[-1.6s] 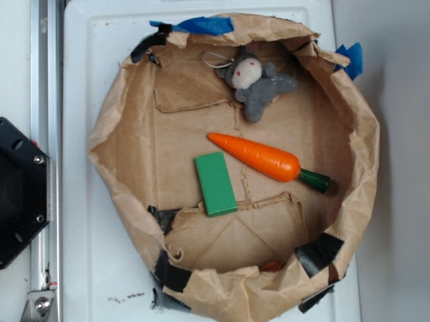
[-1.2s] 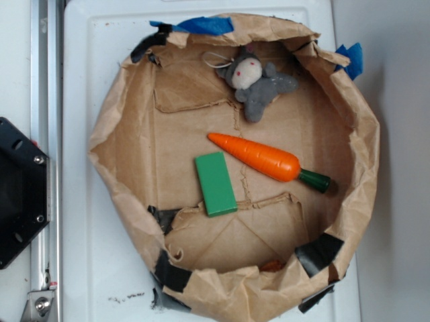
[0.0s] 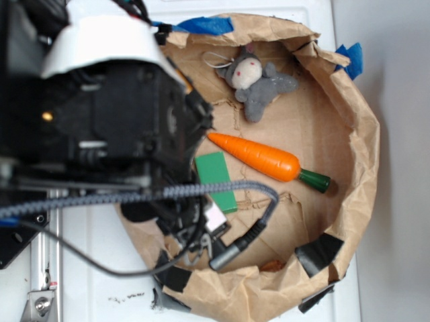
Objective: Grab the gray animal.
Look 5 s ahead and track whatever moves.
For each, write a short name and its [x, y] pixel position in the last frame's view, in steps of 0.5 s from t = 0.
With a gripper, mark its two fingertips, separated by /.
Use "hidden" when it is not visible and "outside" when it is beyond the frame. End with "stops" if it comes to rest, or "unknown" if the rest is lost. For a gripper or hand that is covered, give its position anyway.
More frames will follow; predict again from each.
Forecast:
orange toy carrot: [269, 161] [269, 161] [269, 161] [269, 161] [269, 161] [269, 161] [269, 161] [268, 162] [268, 162] [265, 165] [267, 151]
green block: [216, 184] [216, 184] [216, 184] [216, 184] [216, 184] [216, 184] [216, 184] [216, 184] [216, 184] [213, 183] [204, 180]
robot's right gripper: [151, 132]/[206, 200] [185, 120]/[232, 174] [195, 104]/[239, 151] [220, 76]/[262, 120] [227, 68]/[271, 109] [238, 63]/[282, 103] [234, 66]/[275, 105] [239, 65]/[279, 102] [243, 75]/[275, 106] [222, 114]/[238, 139] [205, 169]/[212, 187]

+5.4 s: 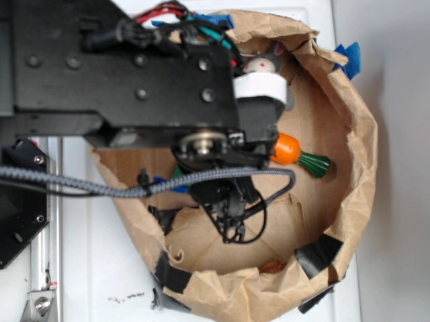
orange toy carrot: [269, 145] [269, 145] [269, 145] [269, 145] [269, 145] [268, 146] [264, 152] [263, 153] [265, 152] [265, 152] [242, 175]
robot's right gripper: [213, 155]/[221, 174] [209, 99]/[234, 142] [216, 72]/[249, 124] [242, 59]/[276, 111] [254, 57]/[289, 107] [251, 58]/[285, 106] [247, 68]/[278, 115] [249, 72]/[279, 118] [253, 81]/[278, 117] [253, 81]/[278, 116] [238, 119]/[257, 146]

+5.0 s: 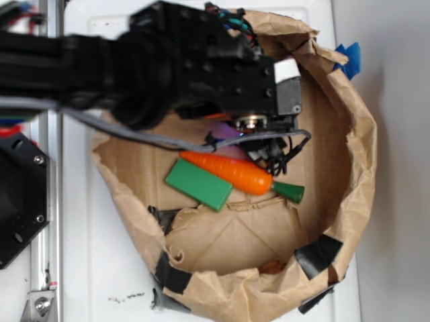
gray plush bunny: hidden [284, 105] [284, 105] [284, 105] [284, 105] [284, 105] [284, 106] [285, 107] [286, 107] [274, 128] [263, 148]
orange toy carrot: [242, 175] [251, 161] [253, 154] stops
robot's right gripper: [238, 119]/[257, 146] [228, 165]/[238, 181] [222, 136]/[236, 162] [228, 83]/[263, 128] [251, 73]/[294, 115] [267, 70]/[311, 109] [269, 77]/[312, 114] [271, 82]/[310, 119] [274, 90]/[305, 121] [274, 94]/[305, 125] [261, 106]/[289, 139]

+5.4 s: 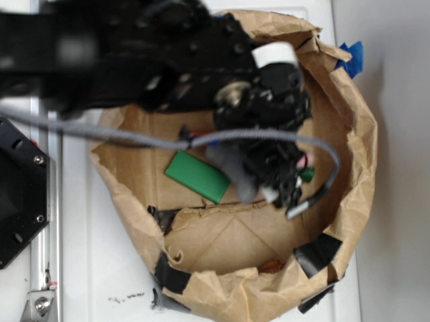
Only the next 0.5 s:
gray plush bunny: [254, 164] [238, 178]
orange toy carrot: [253, 154] [258, 134]
robot's right gripper: [254, 153]/[278, 194] [236, 163]/[260, 209]

